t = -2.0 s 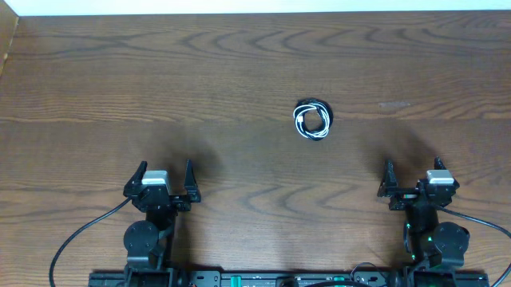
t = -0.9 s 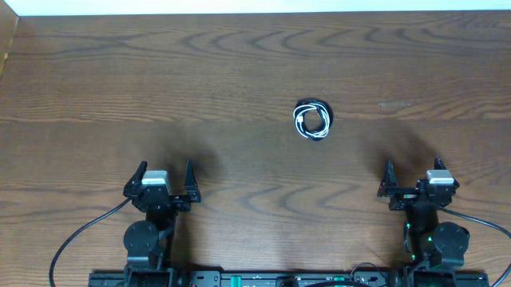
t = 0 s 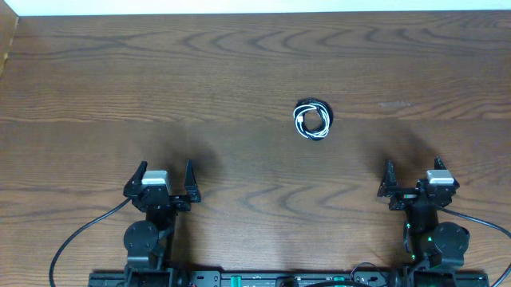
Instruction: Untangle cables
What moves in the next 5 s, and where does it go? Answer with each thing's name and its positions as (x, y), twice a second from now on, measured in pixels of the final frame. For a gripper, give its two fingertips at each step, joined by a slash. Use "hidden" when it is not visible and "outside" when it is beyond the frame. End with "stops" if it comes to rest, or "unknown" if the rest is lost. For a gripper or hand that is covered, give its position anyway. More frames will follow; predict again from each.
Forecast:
robot's left gripper: (146, 163)/(188, 162) (146, 163)/(189, 162) (147, 163)/(189, 162) (137, 148)/(184, 150) (143, 127)/(190, 134) (149, 107)/(194, 114) (147, 103)/(193, 110) (148, 99)/(193, 107) (185, 88)/(223, 99) (210, 75)/(242, 86) (259, 84)/(287, 101)
robot's right gripper: (387, 160)/(433, 160) (387, 160)/(432, 160) (389, 159)/(436, 158) (400, 152)/(453, 149) (396, 122)/(445, 118) (388, 105)/(433, 99) (388, 106)/(433, 99) (403, 100)/(415, 98) (386, 99)/(432, 90) (385, 91)/(431, 82) (386, 94)/(423, 92)

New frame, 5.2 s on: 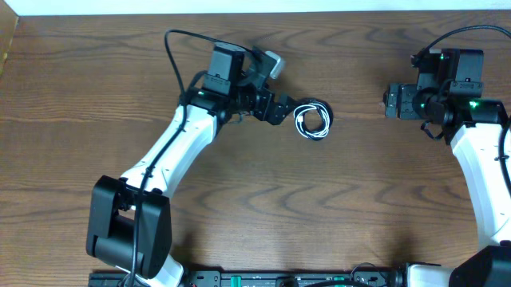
black cable: (314, 118) (314, 118) (314, 118) (314, 118) (314, 118) (314, 119) (316, 123) (314, 113) (314, 104) (321, 100) (331, 96)
white cable: (311, 120) (311, 120) (311, 120) (311, 120) (311, 120) (312, 121) (314, 125) (312, 115) (313, 106) (319, 102) (327, 96)
robot's left gripper: (270, 86)/(297, 105) (286, 96)/(310, 113) (291, 114)/(308, 124) (299, 113)/(315, 124) (295, 112)/(310, 122) (296, 116)/(307, 123) (301, 117)/(303, 118) (302, 113)/(304, 115) (304, 88)/(306, 89) (317, 88)/(319, 88) (322, 81)/(325, 82)
robot's right gripper: (385, 97)/(424, 97) (385, 105)/(424, 107) (384, 109)/(424, 111) (384, 113)/(423, 115) (384, 114)/(423, 117) (383, 114)/(424, 117) (383, 114)/(424, 117) (382, 116)/(423, 119) (366, 115)/(391, 117) (341, 111)/(363, 109) (338, 106)/(358, 104)

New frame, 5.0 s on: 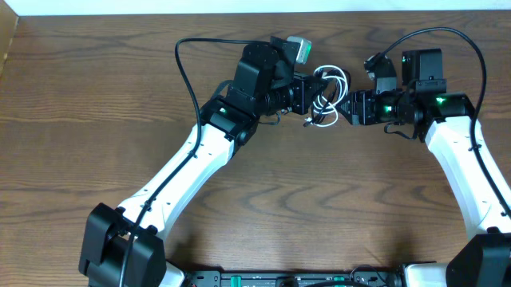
black cable: (331, 96) (337, 98) (361, 100) (372, 100) (358, 93) (349, 86) (346, 88) (345, 89) (345, 92) (345, 99) (349, 99)
white cable: (327, 96) (332, 98) (357, 99) (369, 96) (357, 88) (351, 83) (347, 85) (346, 86) (346, 89) (348, 93) (354, 98)
robot's left gripper: (322, 81)/(325, 82) (329, 84)/(331, 85) (320, 72)/(321, 73) (260, 59)/(264, 59) (253, 73)/(268, 72) (281, 85)/(299, 86) (308, 96)/(325, 104) (317, 103)/(332, 116) (309, 97)/(325, 110) (315, 103)/(316, 104) (303, 97)/(304, 97)
robot's right gripper: (338, 106)/(358, 104) (341, 98)/(355, 96) (368, 102)/(368, 102) (386, 103)/(386, 103) (357, 88)/(357, 88) (359, 73)/(359, 73) (356, 77)/(356, 77) (350, 79)/(350, 79) (354, 82)/(354, 82) (355, 84)/(355, 84) (378, 95)/(378, 95)

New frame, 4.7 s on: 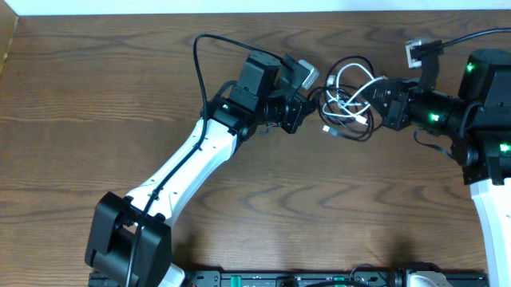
black cable: (346, 104) (350, 96) (337, 107) (276, 92) (266, 94) (264, 102) (262, 108) (258, 113) (255, 116) (258, 117) (279, 119)
white cable: (349, 95) (358, 100) (346, 115) (279, 101) (264, 108) (261, 116) (259, 123) (258, 122) (258, 122) (263, 124) (294, 124)
robot's left gripper: (313, 106)/(314, 106) (294, 77)/(295, 78) (286, 57)/(287, 58) (238, 26)/(239, 26) (241, 19)/(242, 19) (242, 34)/(243, 34) (243, 57)/(243, 57) (234, 71)/(235, 71) (223, 81)/(224, 81) (218, 88)/(219, 88) (200, 87)/(201, 87)
robot's right gripper: (362, 89)/(362, 89) (384, 98)/(384, 98) (370, 111)/(372, 112) (347, 104)/(373, 109) (307, 100)/(326, 99) (278, 114)/(295, 114) (275, 115)/(292, 116) (271, 112)/(290, 113) (271, 118)/(287, 120) (282, 121)/(282, 121) (320, 99)/(320, 99)

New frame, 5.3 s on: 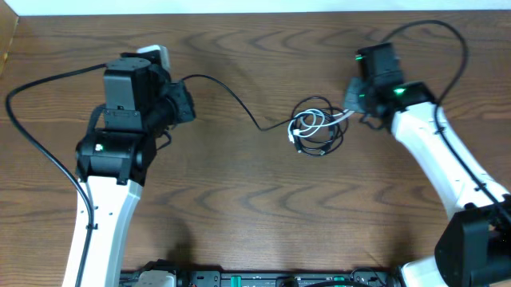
black cable: (292, 120) (284, 122) (265, 121) (262, 122) (267, 124) (267, 125) (290, 123) (309, 122) (292, 126) (267, 135) (277, 136)
white cable: (313, 124) (326, 127) (305, 127) (296, 127) (296, 127) (294, 126) (319, 123) (353, 117) (382, 114) (402, 120) (417, 118)
robot's left gripper: (178, 88)/(179, 88) (103, 93)/(104, 92) (108, 92)/(109, 91) (155, 85)/(156, 85) (165, 92)/(167, 92) (165, 95)/(167, 95) (182, 103)/(183, 102) (168, 105)/(169, 105) (107, 118)/(108, 117) (70, 134)/(71, 133) (84, 129)/(85, 128)
robot's right gripper: (366, 99)/(366, 99) (448, 116)/(448, 116) (422, 101)/(438, 110) (331, 99)/(358, 100) (294, 120)/(318, 117) (295, 119)/(295, 119) (320, 87)/(320, 87) (398, 75)/(398, 75) (459, 88)/(459, 88) (504, 105)/(504, 105) (496, 105)/(496, 105)

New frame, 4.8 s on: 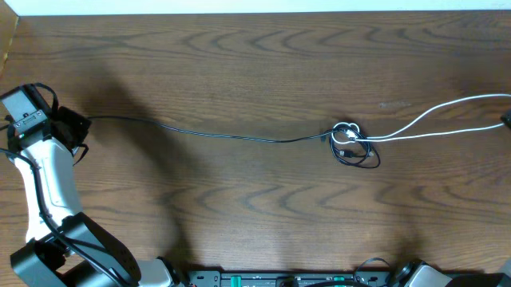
black cable: (269, 139) (289, 133) (302, 135) stops
white cable: (418, 122) (410, 115) (381, 118) (378, 123) (377, 126) (381, 130) (381, 129) (378, 127) (374, 128) stops
robot's left gripper: (74, 132)/(75, 131) (114, 118)/(115, 117) (166, 105)/(167, 104) (207, 104)/(221, 99) (250, 99)/(272, 100) (288, 106)/(305, 114) (313, 121)/(327, 132) (322, 120)/(334, 133) (322, 120)/(335, 132) (332, 117)/(344, 129) (339, 122)/(347, 130)
robot's right gripper: outside (449, 94)/(449, 94) (380, 88)/(380, 88) (383, 93)/(383, 93) (387, 94)/(387, 94) (399, 103)/(399, 103) (392, 104)/(392, 104) (385, 108)/(385, 108) (382, 109)/(382, 109) stops

